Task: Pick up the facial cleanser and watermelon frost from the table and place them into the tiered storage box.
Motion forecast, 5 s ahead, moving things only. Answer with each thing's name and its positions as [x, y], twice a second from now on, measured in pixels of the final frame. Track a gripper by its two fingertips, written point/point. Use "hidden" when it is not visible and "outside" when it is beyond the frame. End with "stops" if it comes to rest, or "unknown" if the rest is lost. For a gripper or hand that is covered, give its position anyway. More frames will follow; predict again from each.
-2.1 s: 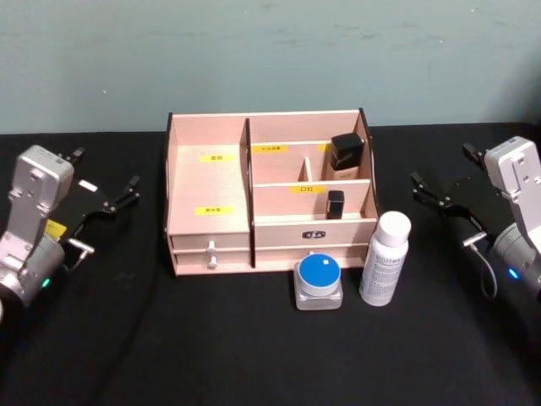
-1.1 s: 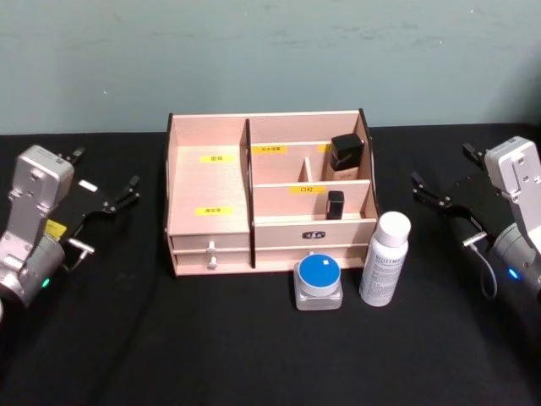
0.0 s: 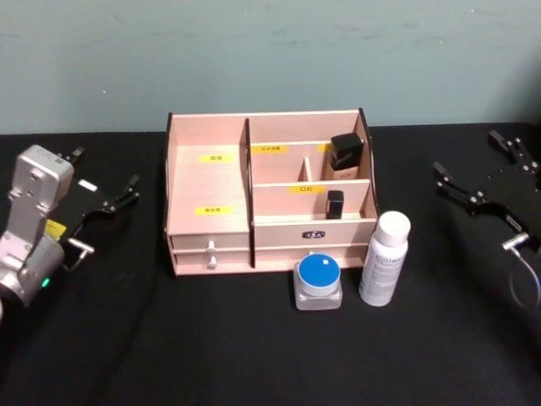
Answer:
robot's right gripper: [439, 169]/[493, 139] [457, 192]/[516, 156] [447, 247]/[502, 208] [437, 267]/[487, 230] [420, 277]/[466, 242] [403, 280]/[448, 246] [390, 274]/[433, 241] [379, 269]/[421, 237] [367, 259]/[408, 226] [364, 256]/[405, 223] [370, 251]/[400, 226]

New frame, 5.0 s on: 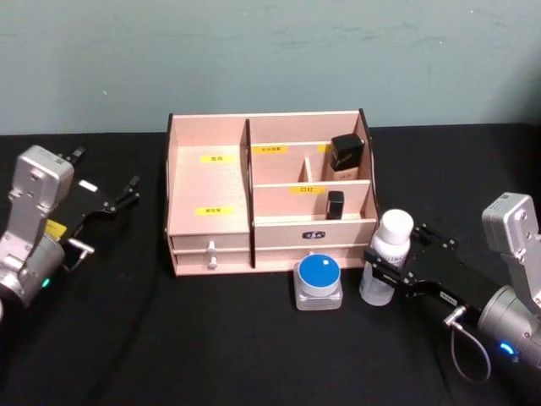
white cleanser bottle: [386, 257] [389, 254] [388, 243] [369, 208] [332, 166] [302, 140] [288, 128] [287, 129] [284, 140] [283, 157] [283, 157]
robot's right gripper: [370, 251]/[400, 226] [372, 249]/[397, 229] [374, 238]/[400, 218] [354, 202]/[381, 177] [309, 152]/[337, 129] [282, 133]/[309, 112] [269, 120]/[296, 100] [268, 120]/[294, 101] [266, 133]/[292, 114] [266, 149]/[291, 130] [265, 149]/[292, 129]

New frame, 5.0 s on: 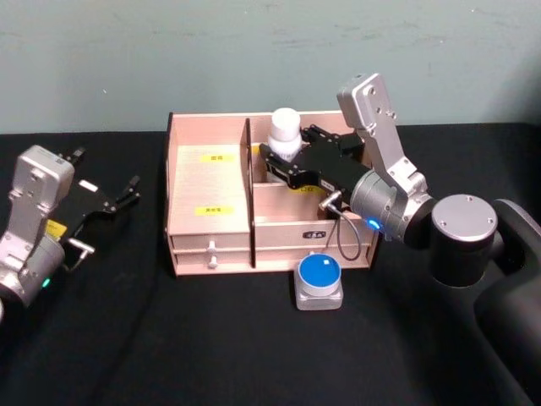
robot's right gripper: [265, 149]/[292, 129] [260, 153]/[301, 123] [275, 139]/[319, 105] [312, 185]/[360, 146] [325, 267]/[375, 232] [326, 298]/[376, 268] [324, 308]/[372, 280] [313, 302]/[359, 275] [305, 296]/[350, 269] [301, 289]/[346, 263] [296, 288]/[341, 262]

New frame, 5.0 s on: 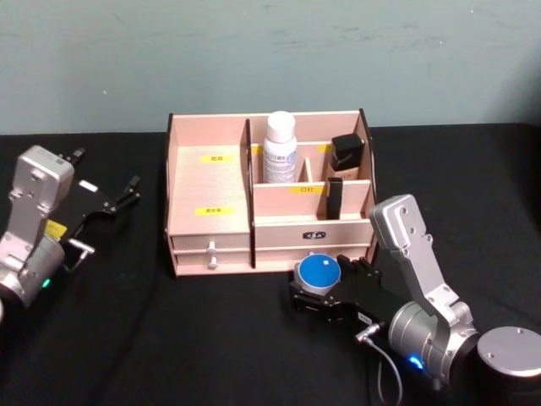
clear jar with blue lid: [319, 282] [319, 282] [315, 284] [312, 283] [284, 262] [251, 237] [226, 217] [221, 202] [217, 196] stops
robot's right gripper: [296, 288]/[341, 262] [295, 289]/[339, 263] [301, 285]/[333, 265] [300, 284]/[333, 265] [276, 277]/[309, 254] [232, 236]/[265, 210] [210, 216]/[244, 192] [205, 200]/[239, 178] [201, 195]/[235, 174] [204, 192]/[237, 171] [198, 195]/[244, 167]

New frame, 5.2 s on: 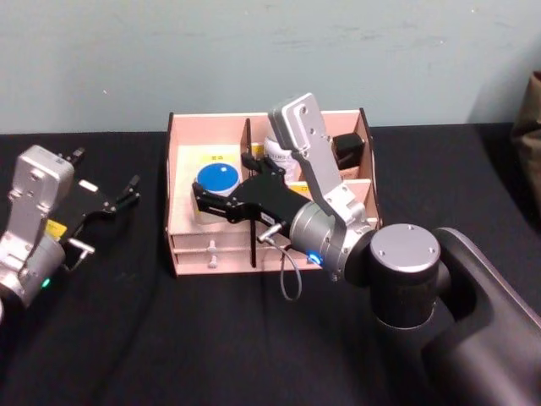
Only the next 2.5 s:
robot's right gripper: [199, 189]/[245, 159] [244, 142]/[298, 114] [328, 104]/[388, 87] [378, 116]/[436, 105] [381, 146]/[436, 135] [382, 143]/[437, 133]

